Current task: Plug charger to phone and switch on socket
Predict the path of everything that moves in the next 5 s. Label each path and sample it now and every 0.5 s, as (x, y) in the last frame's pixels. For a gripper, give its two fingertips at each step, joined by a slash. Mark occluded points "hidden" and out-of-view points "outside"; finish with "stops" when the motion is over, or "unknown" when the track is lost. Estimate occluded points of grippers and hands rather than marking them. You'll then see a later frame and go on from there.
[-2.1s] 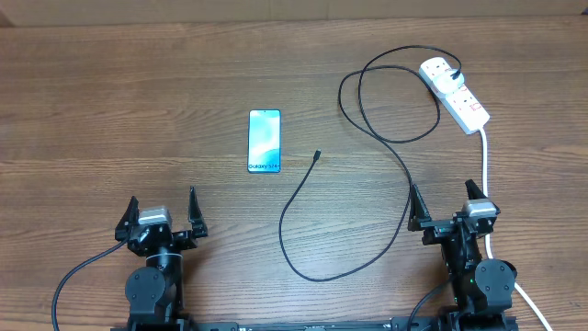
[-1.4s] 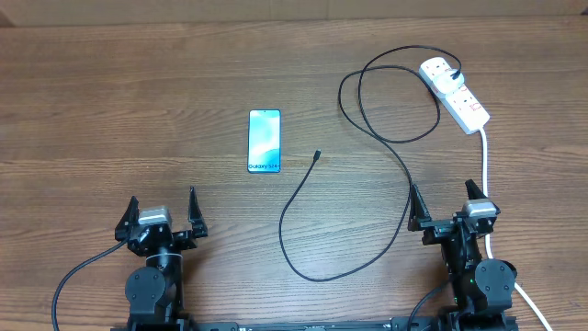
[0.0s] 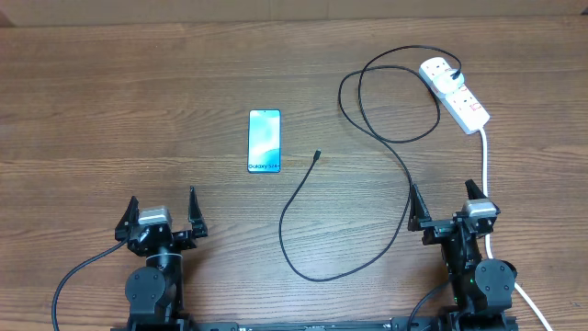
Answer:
robot's left gripper: (138, 199)/(188, 191) (138, 199)/(188, 191) (137, 199)/(188, 191) (148, 177)/(204, 185) (132, 150)/(195, 161) (170, 109)/(224, 115) (204, 106)/(258, 105) (215, 117)/(264, 107) (231, 122)/(276, 113) (238, 131)/(281, 125) (241, 125)/(282, 121)

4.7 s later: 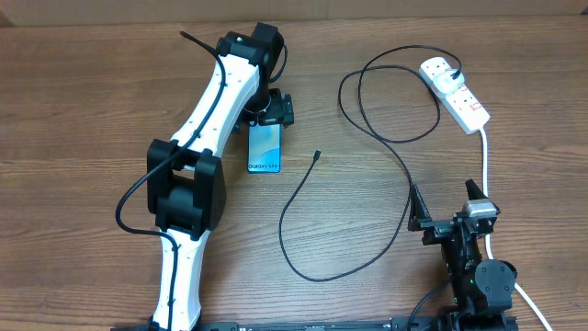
robot's left gripper: (241, 131)/(283, 125) (241, 125)/(282, 121) (243, 129)/(283, 125) (242, 137)/(282, 134) (243, 141)/(282, 137) (245, 140)/(281, 138) (245, 142)/(280, 140) (246, 143)/(279, 140) (248, 143)/(278, 141) (249, 144)/(277, 142) (244, 146)/(272, 145)

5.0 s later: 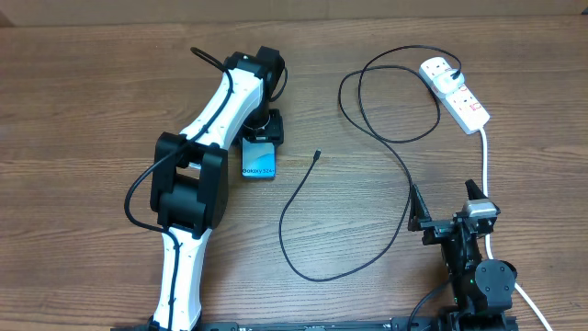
blue-screen Galaxy phone: (259, 144) (278, 147) (299, 123) (298, 104) (298, 95) (298, 95) hidden hidden hidden hidden hidden
robot's left gripper: (244, 146)/(272, 145) (265, 153)/(292, 145) (291, 133)/(306, 108) (296, 109)/(299, 79) (296, 108)/(299, 76) (296, 107)/(299, 76) (296, 107)/(299, 76) (297, 111)/(301, 80) (304, 115)/(309, 84) stops
robot's right gripper: (416, 187)/(466, 181) (416, 187)/(466, 181) (416, 187)/(466, 181) (416, 187)/(466, 181) (378, 224)/(412, 186) (404, 208)/(446, 164) (364, 140)/(381, 108) (290, 110)/(340, 111) (295, 107)/(331, 115) (299, 107)/(322, 112) (297, 112)/(314, 115)

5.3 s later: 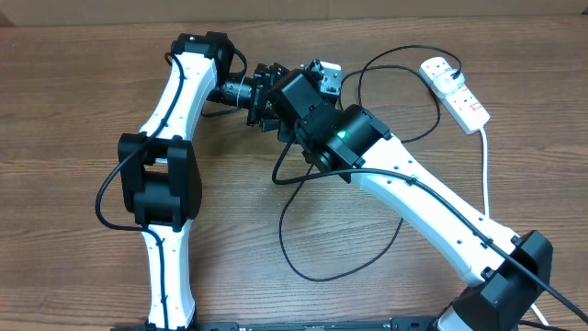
blue-screen Galaxy phone: hidden hidden hidden hidden hidden (316, 97) (312, 96) (308, 96) (303, 97) (300, 94) (300, 94)
robot's left gripper: (303, 118)/(309, 86) (303, 118)/(310, 86) (303, 118)/(310, 86) (303, 118)/(309, 84) (300, 118)/(311, 77) (298, 119)/(311, 80) (303, 110)/(309, 83) (305, 107)/(309, 80) (305, 103)/(309, 82) (306, 102)/(309, 84) (301, 99)/(304, 83)
robot's right gripper: (297, 116)/(311, 118) (299, 116)/(309, 117) (304, 116)/(308, 116) (308, 116)/(308, 116) (329, 101)/(329, 101) (327, 100)/(327, 100) (315, 97)/(315, 97) (307, 103)/(307, 103) (300, 103)/(300, 103) (299, 96)/(299, 96) (299, 97)/(299, 97)

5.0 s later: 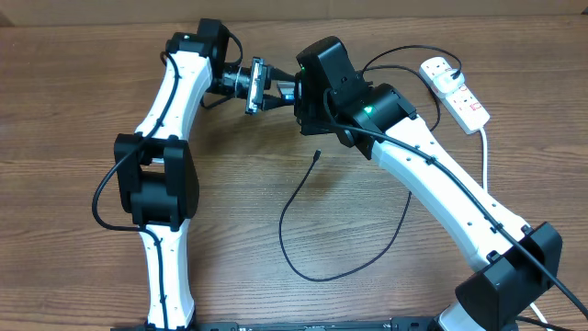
blue-screen Galaxy phone: (300, 94) (300, 94) (300, 94) (300, 94) (282, 98) (262, 99) (239, 89) (221, 81) stops
robot's left gripper: (301, 99)/(304, 83) (300, 97)/(302, 84) (301, 93)/(301, 87) (301, 91)/(301, 91) (288, 95)/(288, 95) (269, 102)/(269, 102) (243, 78)/(243, 78) (222, 82)/(222, 82) stops
robot's right gripper: (299, 97)/(299, 97) (296, 97)/(296, 97) (296, 97)/(296, 97) (296, 86)/(296, 105) (298, 69)/(313, 108) (341, 86)/(382, 114) (315, 122)/(357, 135) (311, 156)/(337, 163) (309, 155)/(325, 160) (310, 157)/(326, 162) (313, 160)/(323, 163)

